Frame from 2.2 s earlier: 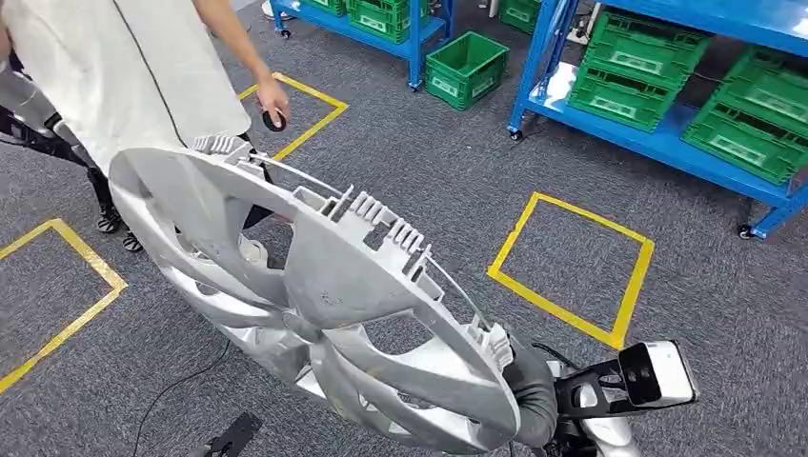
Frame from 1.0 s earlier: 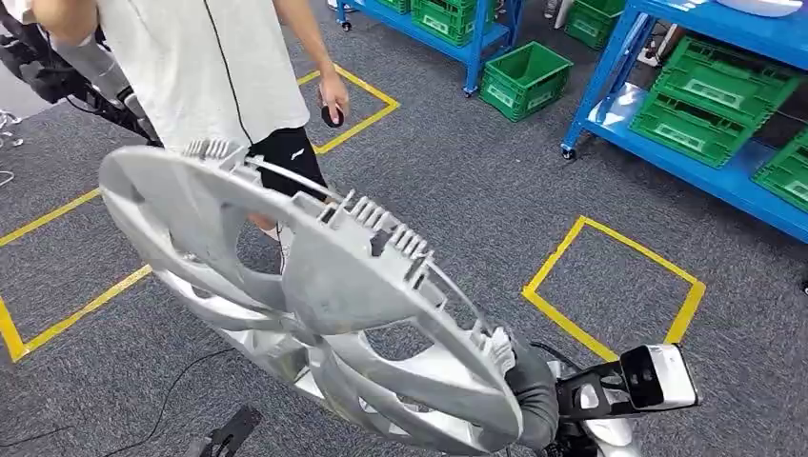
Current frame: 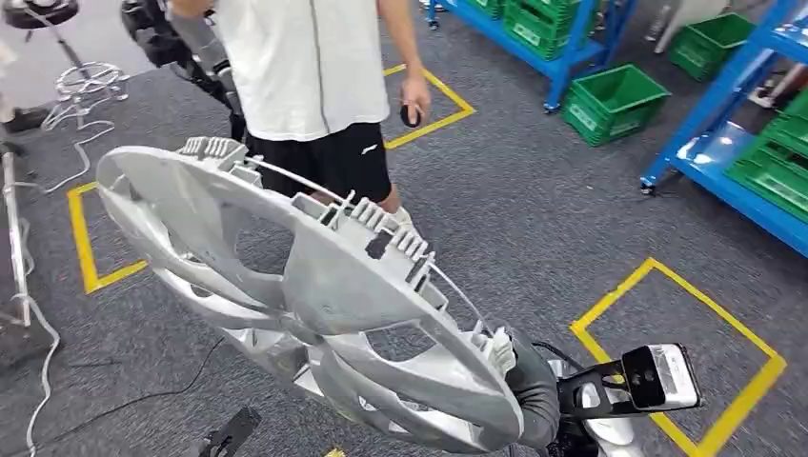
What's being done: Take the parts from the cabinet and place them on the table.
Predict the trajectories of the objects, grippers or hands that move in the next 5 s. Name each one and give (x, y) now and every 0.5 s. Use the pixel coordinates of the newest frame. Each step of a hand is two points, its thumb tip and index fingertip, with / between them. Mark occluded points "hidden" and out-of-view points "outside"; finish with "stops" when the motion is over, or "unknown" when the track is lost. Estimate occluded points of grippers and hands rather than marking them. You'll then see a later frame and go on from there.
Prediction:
silver plastic hubcap: (313, 295) (315, 296) (319, 296) (326, 296) (327, 298) (326, 299) (325, 300) (328, 303) (326, 303) (330, 309) (330, 312)
human hand: (413, 124)/(423, 121) (463, 132)/(473, 130) (515, 144)/(526, 143) (581, 172)/(593, 172) (653, 211)/(667, 214) (706, 245)/(723, 249) (751, 280)/(768, 287) (804, 329)/(806, 337) outside outside outside

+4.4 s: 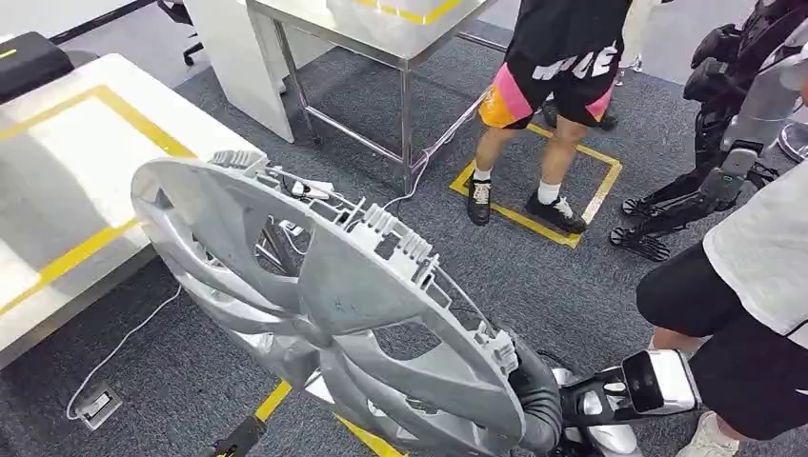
silver plastic hubcap: (330, 308) (330, 311) (328, 313) (326, 312) (323, 312) (315, 315) (304, 321) (301, 320) (298, 319) (299, 312) (303, 310)
right robot hand: (497, 417)/(485, 348) (496, 417)/(483, 349) (494, 417)/(481, 349) (491, 414)/(478, 347) (488, 411)/(476, 344) (483, 410)/(470, 344) (475, 409)/(463, 345) (473, 407)/(461, 342) stops

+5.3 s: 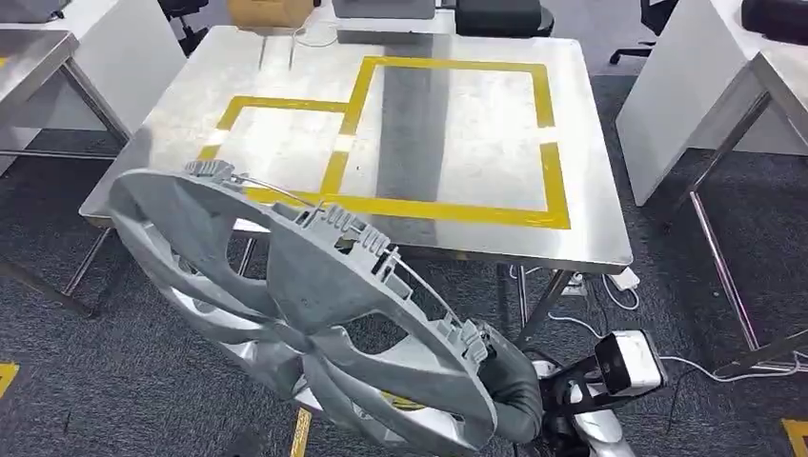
silver plastic hubcap: (304, 311) (313, 315) (314, 315) (386, 236) (524, 114) (532, 138) (509, 169) (486, 193) (473, 210) (461, 226) (455, 217)
right robot hand: (477, 407)/(466, 338) (479, 409)/(468, 340) (481, 410)/(469, 344) (458, 327)/(462, 282) (499, 233)/(504, 203) (505, 222)/(504, 199) (494, 229)/(490, 208) (481, 236)/(476, 216) (472, 250)/(451, 212) (462, 264)/(425, 208) (458, 278)/(465, 201)

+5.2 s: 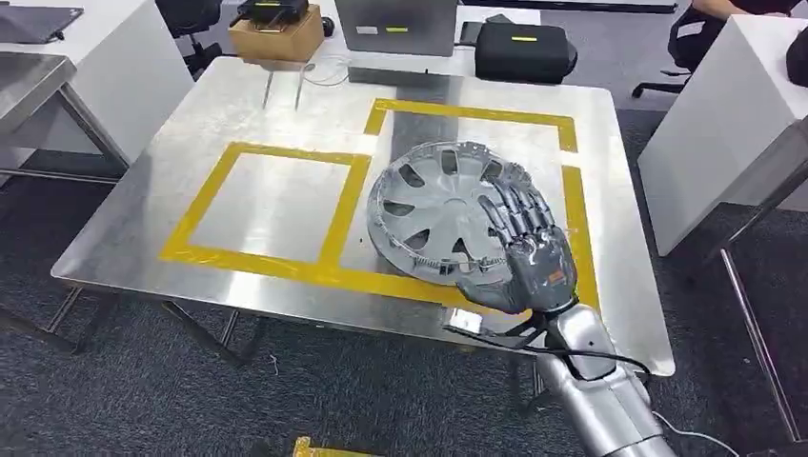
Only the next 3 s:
silver plastic hubcap: (453, 213) (464, 187) (464, 159) (466, 130) (467, 106) (467, 88) (467, 69)
right robot hand: (456, 284)/(481, 198) (488, 294)/(527, 215) (499, 303)/(546, 229) (523, 306)/(575, 249) outside outside outside

